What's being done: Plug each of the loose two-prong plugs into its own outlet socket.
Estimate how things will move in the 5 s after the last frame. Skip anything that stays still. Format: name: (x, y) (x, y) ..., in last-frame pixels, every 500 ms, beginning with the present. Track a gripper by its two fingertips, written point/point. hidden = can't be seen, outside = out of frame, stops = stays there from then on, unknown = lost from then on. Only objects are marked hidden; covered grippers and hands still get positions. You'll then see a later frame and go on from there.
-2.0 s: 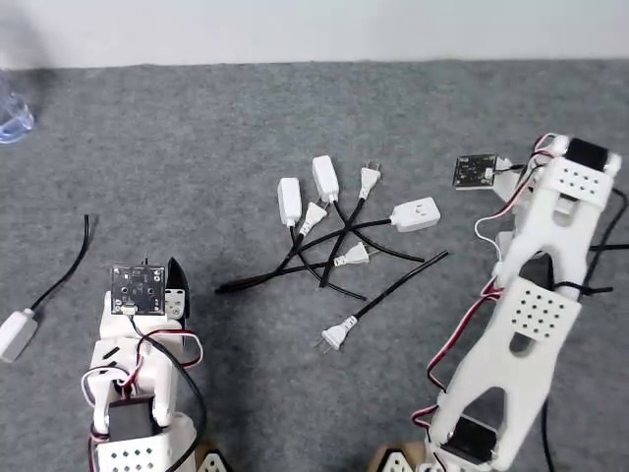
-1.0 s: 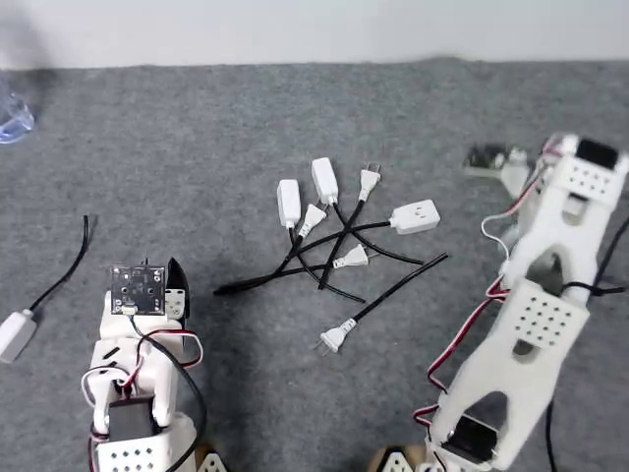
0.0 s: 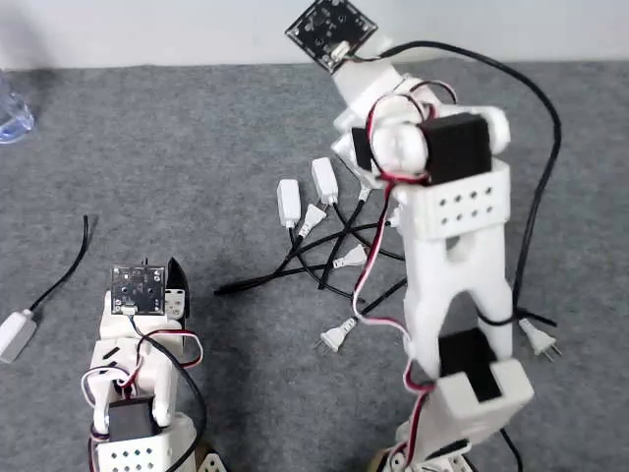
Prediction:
white socket with black cord: hidden hidden hidden (106, 291) (109, 297) (113, 307) stops
left gripper: (146, 259)/(173, 258) (57, 301)/(77, 295) (43, 317)/(61, 311) (28, 334)/(45, 326) (62, 313)/(79, 307) (118, 290)/(135, 287) (175, 256)/(209, 259) (213, 238)/(252, 245) (195, 249)/(224, 251) (151, 263)/(172, 261) (152, 263)/(173, 261)
right gripper: (352, 147)/(371, 133) (224, 254)/(236, 234) (183, 272)/(191, 253) (141, 291)/(147, 272) (206, 231)/(216, 212) (359, 233)/(374, 220) (432, 272)/(449, 263) (409, 299)/(428, 288) (377, 329)/(385, 305) (366, 353)/(358, 319) (352, 345)/(343, 317)

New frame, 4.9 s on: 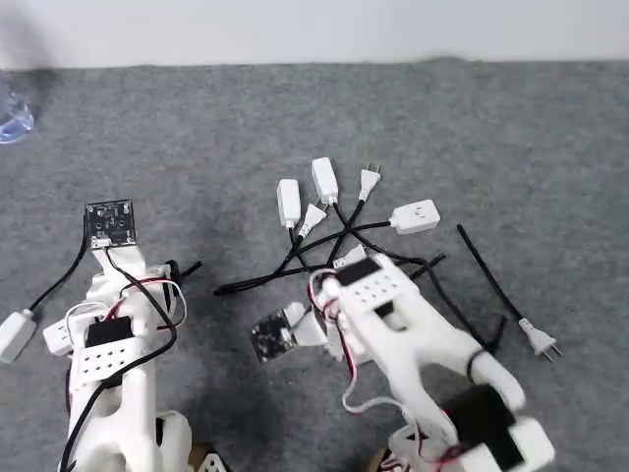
white two-prong plug with black cord: (510, 298) (510, 298) (510, 298) (510, 298) (510, 298) (510, 298) hidden hidden (516, 291) (538, 294) (554, 297)
white two-prong plug with black cord: (377, 303) (384, 315) hidden (580, 321) (577, 330) (565, 323) (563, 321) (567, 319) stops
left gripper: (152, 263)/(173, 261) (152, 263)/(173, 261) (162, 264)/(182, 262) (162, 264)/(182, 262) (162, 264)/(182, 262) (162, 264)/(182, 262) (163, 265)/(183, 265) (163, 265)/(183, 265) (163, 265)/(183, 265) (163, 265)/(183, 265) (167, 253)/(190, 253)
right gripper: (352, 346)/(342, 315) (353, 342)/(346, 326) (388, 311)/(386, 295) (511, 289)/(520, 276) (526, 289)/(539, 276) (507, 277)/(626, 250) (456, 309)/(496, 293) (488, 312)/(525, 297) (514, 314)/(536, 304) (552, 317)/(566, 309) (552, 318)/(567, 310)

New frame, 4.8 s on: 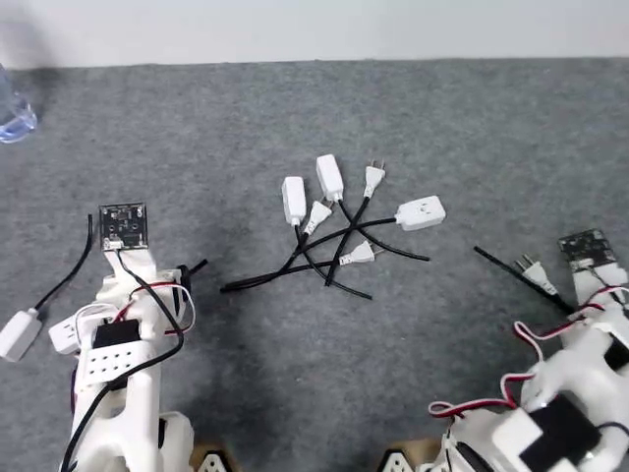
left gripper: (163, 265)/(183, 265) (173, 235)/(201, 236) (183, 205)/(220, 208) (224, 204)/(262, 207) (273, 217)/(309, 218) (273, 207)/(309, 207) (277, 201)/(309, 199) (252, 195)/(278, 194) (178, 184)/(203, 184) (103, 172)/(129, 174) (95, 205)/(127, 208)
right gripper: (577, 320)/(592, 311) (515, 316)/(530, 309) (453, 312)/(469, 307) (429, 311)/(445, 307) (429, 311)/(445, 307) (429, 311)/(445, 307) (429, 311)/(445, 307) (428, 311)/(444, 307) (426, 312)/(442, 308) stops

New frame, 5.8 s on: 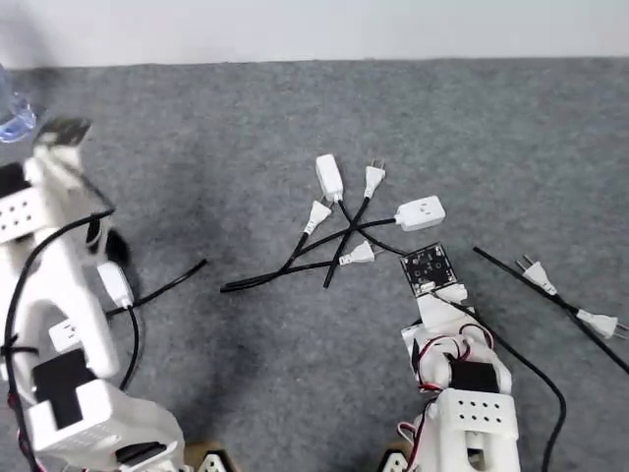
white socket with black cord: (120, 308) (120, 308) (120, 308) (120, 308) (120, 308) (120, 308) (90, 337) (69, 357) stops
white socket with black cord: (367, 226) (367, 226) (367, 226) (370, 224) (373, 205) (355, 175) (268, 240) (183, 308) (128, 315) (107, 310) (119, 324)
left gripper: (83, 258)/(124, 262) (76, 301)/(104, 299) (79, 306)/(103, 300) (84, 306)/(106, 299) (86, 305)/(108, 298) (86, 305)/(108, 298) (38, 347)/(57, 339) outside outside outside outside
right gripper: (424, 314)/(439, 309) (427, 267)/(445, 254) (417, 247)/(436, 216) (413, 234)/(422, 200) (415, 224)/(417, 195) (399, 207)/(405, 179) (309, 267)/(316, 240) (226, 329)/(230, 303) (177, 339)/(180, 311) (144, 308)/(154, 274) (199, 275)/(215, 241)

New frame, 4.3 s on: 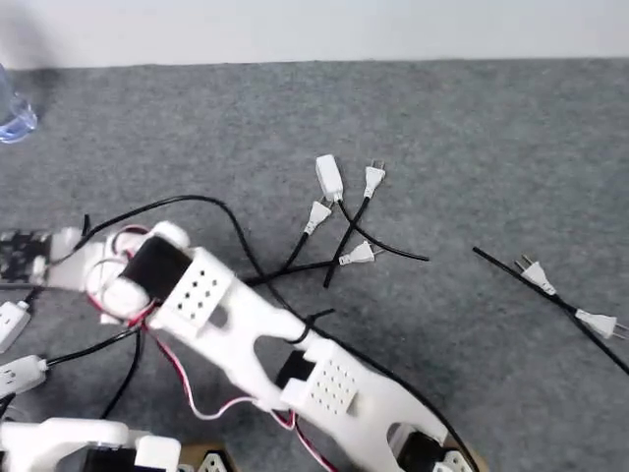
white socket with black cord: (98, 300) (119, 324) stops
white two-prong plug with black cord: (356, 219) (356, 219) (356, 219) (356, 219) (356, 219) (371, 231) (390, 247) (432, 260) (511, 269) (569, 284) (558, 298)
white two-prong plug with black cord: (311, 265) (311, 265) (311, 265) (311, 265) (311, 265) (319, 270) (330, 277) (378, 281) (482, 281) (565, 281) (565, 281)
right gripper: (149, 329)/(154, 297) (136, 275)/(153, 240) (293, 274)/(308, 243) (364, 274)/(378, 245) (369, 278)/(363, 241) (373, 280)/(364, 249) (379, 281)/(374, 261) (426, 285)/(424, 272) (533, 295)/(537, 283) (617, 307)/(627, 289) (540, 277)/(558, 249)

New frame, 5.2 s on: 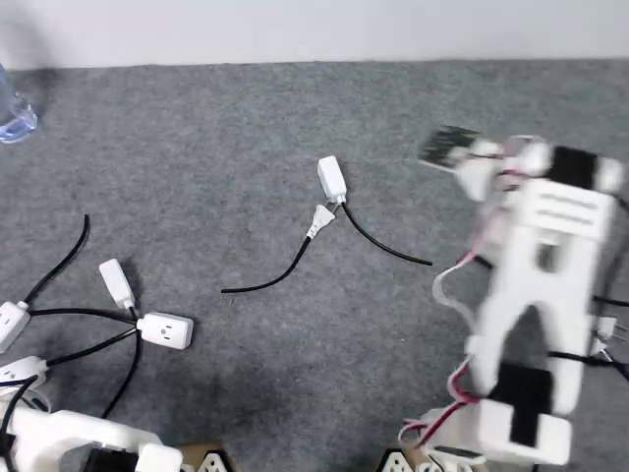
white socket with black cord: (119, 324) (119, 324) (119, 324) (119, 324) (119, 324) (119, 324) (119, 324) (122, 324) (137, 321) stops
white socket with black cord: (365, 213) (365, 213) hidden hidden hidden (340, 371) stops
white two-prong plug with black cord: (288, 252) (288, 252) (288, 257) (288, 262) stops
left gripper: outside outside outside outside outside outside outside (118, 331)/(143, 329) (224, 294)/(249, 301) (259, 296)/(297, 299) (276, 308)/(330, 305)
right gripper: (491, 252)/(511, 224) (362, 244)/(379, 212) (369, 266)/(377, 235) (373, 286)/(374, 257) (352, 324)/(356, 294) (324, 377)/(333, 325) (346, 352)/(395, 234) (448, 312)/(559, 259) (437, 319)/(548, 300) (434, 321)/(546, 308) (434, 321)/(546, 308)

